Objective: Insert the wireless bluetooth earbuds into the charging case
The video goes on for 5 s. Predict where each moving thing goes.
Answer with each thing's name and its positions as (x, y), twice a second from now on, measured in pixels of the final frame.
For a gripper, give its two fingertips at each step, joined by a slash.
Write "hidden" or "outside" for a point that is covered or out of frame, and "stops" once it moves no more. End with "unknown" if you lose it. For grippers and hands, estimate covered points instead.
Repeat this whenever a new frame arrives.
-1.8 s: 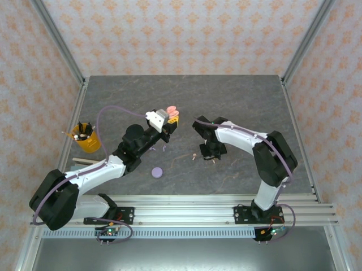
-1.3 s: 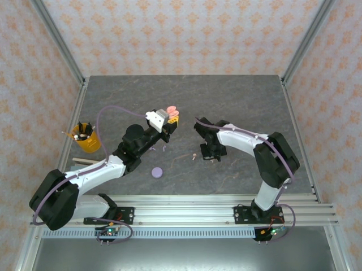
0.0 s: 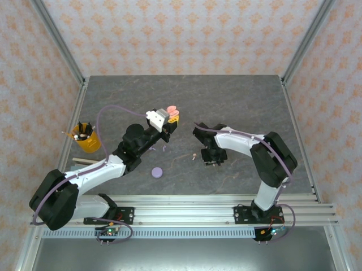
pink charging case: (173, 112) (173, 112) (173, 112) (174, 112) (174, 112) (174, 112) (174, 112) (173, 113) (167, 113) (158, 112) (155, 112)
robot's left gripper: (174, 113)/(177, 116) (174, 113)/(177, 116) (174, 114)/(177, 116) (175, 114)/(178, 117) (175, 114)/(178, 116) (175, 114)/(178, 116) (175, 114)/(178, 116) (174, 116)/(177, 118) (171, 117)/(175, 120) (158, 113)/(162, 116) (156, 114)/(160, 116)
robot's right gripper: (211, 163)/(217, 162) (211, 162)/(216, 161) (212, 162)/(215, 162) (212, 160)/(214, 160) (211, 159)/(212, 158) (214, 162)/(215, 162) (214, 163)/(219, 164) (208, 150)/(219, 153) (204, 149)/(214, 152) (191, 152)/(200, 155) (191, 154)/(198, 156)

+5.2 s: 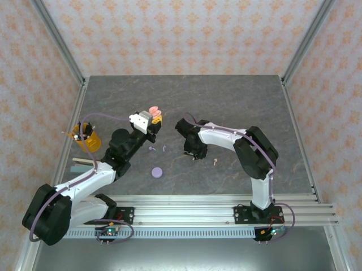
pink charging case: (154, 112) (154, 112) (157, 113) (166, 116) (178, 120) (190, 119) (196, 112) stops
robot's left gripper: (156, 114)/(160, 116) (156, 114)/(160, 116) (158, 115)/(162, 117) (162, 119)/(166, 122) (176, 124)/(179, 127) (193, 122)/(195, 125) (199, 114)/(201, 118) (200, 113)/(202, 117) stops
robot's right gripper: (191, 154)/(198, 156) (194, 155)/(196, 156) (199, 154)/(200, 155) (203, 144)/(204, 145) (206, 130)/(208, 130) (205, 113)/(207, 113) (202, 109)/(204, 109) (201, 109)/(203, 109) (204, 106)/(206, 106) (203, 108)/(205, 108) (201, 110)/(203, 110)

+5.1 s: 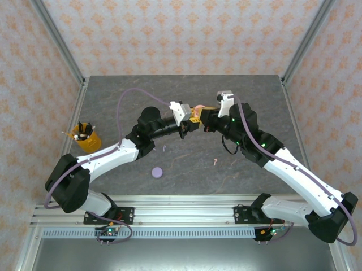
robot's right gripper: (201, 110)/(202, 110) (198, 113)/(203, 112) (203, 107)/(213, 107) (200, 104)/(208, 105) (196, 106)/(203, 107) (194, 105)/(201, 106) (193, 104)/(204, 106) (201, 100)/(211, 106) (192, 101)/(201, 108) stops

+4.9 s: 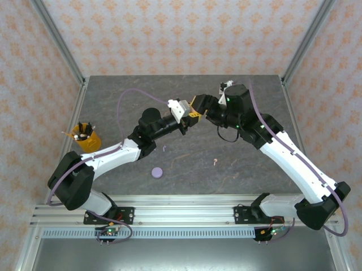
pink charging case: (195, 107) (195, 107) (195, 109) (188, 108) (181, 109) stops
pink earbud: hidden hidden (196, 112) (188, 110) (182, 111) stops
robot's left gripper: (199, 108)/(201, 111) (199, 109)/(201, 112) (198, 111)/(200, 114) (188, 109)/(191, 113) (183, 110)/(186, 114) (182, 112)/(184, 115) stops
robot's right gripper: (193, 102)/(203, 109) (189, 99)/(199, 105) (195, 97)/(205, 103) (216, 125)/(228, 131) (218, 158)/(228, 161) (213, 159)/(222, 162) (213, 159)/(220, 161) (213, 159)/(219, 161) (214, 160)/(218, 161) (214, 158)/(216, 159) (212, 148)/(215, 149)

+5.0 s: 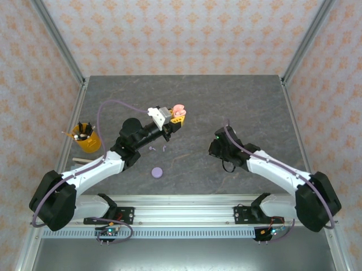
pink charging case: (179, 111) (180, 111) (186, 106) (191, 104) stops
pink earbud: (179, 113) (180, 113) (186, 108) (191, 106) stops
robot's left gripper: (181, 112)/(183, 116) (181, 112)/(184, 116) (188, 107)/(190, 111) (193, 106)/(196, 110) stops
robot's right gripper: (213, 148)/(215, 148) (214, 114)/(216, 115) (208, 93)/(210, 93) (199, 94)/(201, 94) (197, 95)/(199, 95) (196, 98)/(197, 98) (197, 97)/(199, 98) (199, 100)/(201, 100) (198, 101)/(198, 101) stops

